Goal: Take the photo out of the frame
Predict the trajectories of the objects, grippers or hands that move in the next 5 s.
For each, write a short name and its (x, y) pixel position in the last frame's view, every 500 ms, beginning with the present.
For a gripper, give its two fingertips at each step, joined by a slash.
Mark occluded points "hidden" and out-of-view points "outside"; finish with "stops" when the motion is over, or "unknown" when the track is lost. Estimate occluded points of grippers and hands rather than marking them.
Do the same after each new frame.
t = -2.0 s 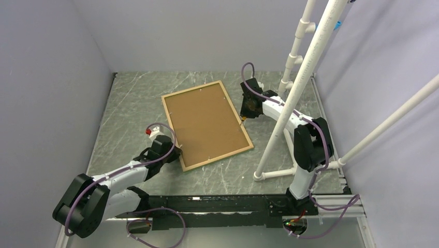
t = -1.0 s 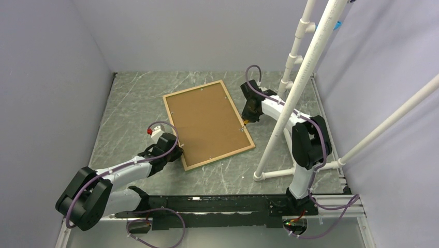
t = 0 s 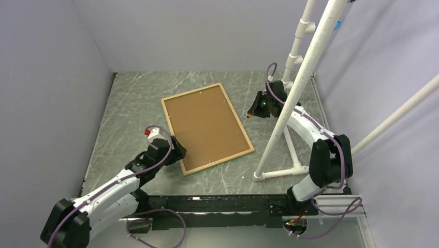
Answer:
orange-handled screwdriver: (250, 116) (241, 110) (235, 102) (233, 99) (232, 99) (231, 99) (231, 97) (234, 98) (243, 99) (246, 119) (247, 128)
robot's left gripper: (171, 155)/(185, 149) (163, 144)/(178, 135) (171, 142)/(178, 137) (175, 140)/(176, 140) (177, 143)/(177, 143) (180, 144)/(180, 144) (181, 144)/(181, 144) (181, 144)/(181, 144) (174, 149)/(186, 142) (183, 164)/(196, 158) (184, 156)/(192, 154)
robot's right gripper: (249, 112)/(251, 113) (239, 107)/(242, 108) (235, 99)/(237, 100) (234, 97)/(236, 98) (233, 97)/(235, 98) (233, 96)/(235, 98) (230, 95)/(232, 96) (230, 98)/(232, 100) (240, 94)/(242, 95) (244, 119)/(246, 119) (245, 129)/(247, 129)

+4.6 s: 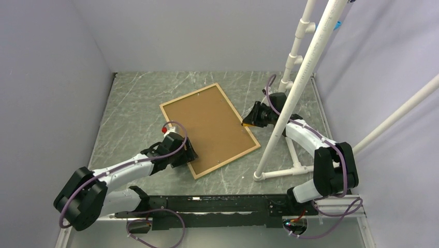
wooden picture frame: (209, 128) (205, 127) (202, 126) (202, 126) (202, 126) (201, 126) (199, 124) (195, 116) stops
orange-handled screwdriver: (246, 125) (248, 129) (249, 134) (250, 135) (251, 136) stops
robot's left gripper: (184, 161)/(197, 156) (183, 153)/(187, 152) (156, 146)/(167, 142) (188, 154)/(200, 141) (215, 165)/(224, 153) (218, 167)/(226, 157) (214, 165)/(214, 165) (194, 157)/(194, 157) (166, 167)/(180, 160) (168, 174)/(183, 162) (173, 173)/(186, 160)
robot's right gripper: (244, 121)/(246, 122) (245, 129)/(247, 129) (246, 129)/(248, 130) (246, 127)/(248, 127) (249, 131)/(251, 131) stops

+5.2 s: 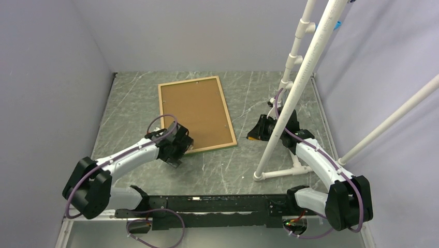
wooden picture frame: (195, 116) (198, 119) (203, 125) (208, 132) (208, 133) (207, 132) (205, 132) (205, 132) (205, 132) (205, 131) (200, 126)
orange-handled screwdriver: (252, 138) (252, 138) (252, 138) (252, 138) (252, 133) (253, 125) (254, 118) stops
robot's left gripper: (181, 161)/(191, 145) (196, 155)/(197, 149) (189, 150)/(192, 146) (172, 153)/(176, 151) (158, 149)/(168, 146) (172, 147)/(187, 144) (210, 163)/(223, 165) (211, 160)/(224, 160) (207, 164)/(220, 168) (217, 168)/(231, 173) (191, 162)/(205, 159)
robot's right gripper: (249, 134)/(251, 134) (249, 133)/(251, 133) (249, 133)/(251, 133) (249, 135)/(251, 135) (249, 132)/(251, 132) (252, 131)/(254, 131) (254, 117)/(257, 118) (250, 114)/(253, 115) stops

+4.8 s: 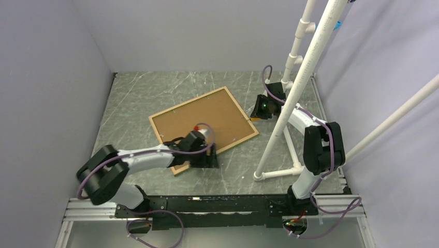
orange-handled screwdriver: (254, 119) (247, 110) (246, 112) (241, 128) (239, 135) (237, 135) (237, 136) (236, 138) (231, 141) (229, 143) (226, 141)
robot's left gripper: (203, 166)/(218, 166) (179, 161)/(194, 157) (188, 160)/(200, 156) (189, 155)/(201, 151) (195, 152)/(207, 150) (204, 150)/(215, 150) (195, 146)/(209, 147) (192, 130)/(207, 140) (207, 119)/(213, 138) (218, 127)/(218, 140) (217, 137)/(217, 137)
robot's right gripper: (252, 116)/(254, 116) (244, 108)/(247, 108) (242, 110)/(245, 111) (243, 123)/(243, 123) (240, 123)/(243, 123) (234, 132)/(236, 132) (234, 134)/(236, 133) (227, 134)/(229, 134) (221, 136)/(222, 136) (221, 139)/(222, 139) (219, 140)/(224, 140)

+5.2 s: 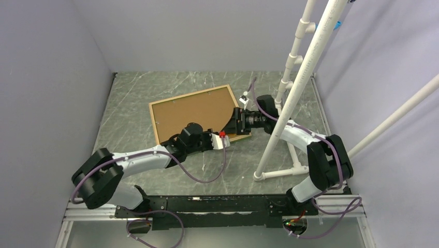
orange-handled screwdriver: (222, 139) (217, 135) (220, 132) (223, 129) (237, 108) (239, 107) (240, 108) (240, 112) (239, 118) (235, 121) (232, 124)
robot's left gripper: (217, 137)/(217, 137) (216, 144)/(216, 144) (214, 147)/(214, 147) (208, 143)/(216, 147) (197, 157)/(206, 159) (200, 160)/(209, 160) (201, 158)/(210, 159) (202, 156)/(211, 156) (205, 155)/(214, 154) (214, 157)/(220, 154) (198, 159)/(209, 154)
robot's right gripper: (221, 132)/(229, 133) (214, 128)/(220, 129) (209, 134)/(214, 134) (217, 129)/(219, 129) (236, 104)/(239, 104) (237, 105)/(240, 104) (238, 106)/(240, 105) (237, 111)/(240, 111) (237, 120)/(240, 120) (236, 123)/(238, 124) (230, 120)/(232, 121)

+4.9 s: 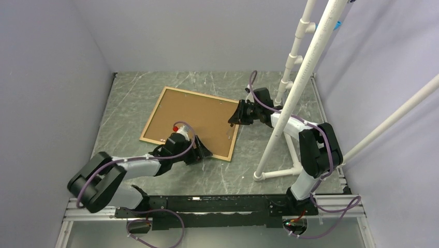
wooden picture frame: (195, 123) (195, 123) (195, 123) (195, 122) (200, 123) (205, 134) (208, 141) (211, 139) (213, 135) stops
orange-handled screwdriver: (232, 124) (237, 128) (243, 132) (245, 131) (246, 128) (247, 125) (240, 127) (250, 133) (254, 132) stops
robot's left gripper: (201, 158)/(212, 154) (177, 165)/(189, 154) (178, 164)/(187, 152) (186, 154)/(192, 143) (182, 144)/(182, 144) (175, 150)/(175, 150) (175, 150)/(176, 150) (178, 146)/(179, 146) (182, 145)/(182, 145) stops
robot's right gripper: (229, 122)/(232, 122) (233, 125)/(235, 125) (240, 129)/(243, 130) (242, 128)/(244, 129) (245, 125)/(248, 125) (246, 120)/(248, 120) (238, 124)/(240, 124) (248, 130)/(251, 130) (253, 128)/(256, 129) (258, 130)/(261, 132) (256, 126)/(259, 127)

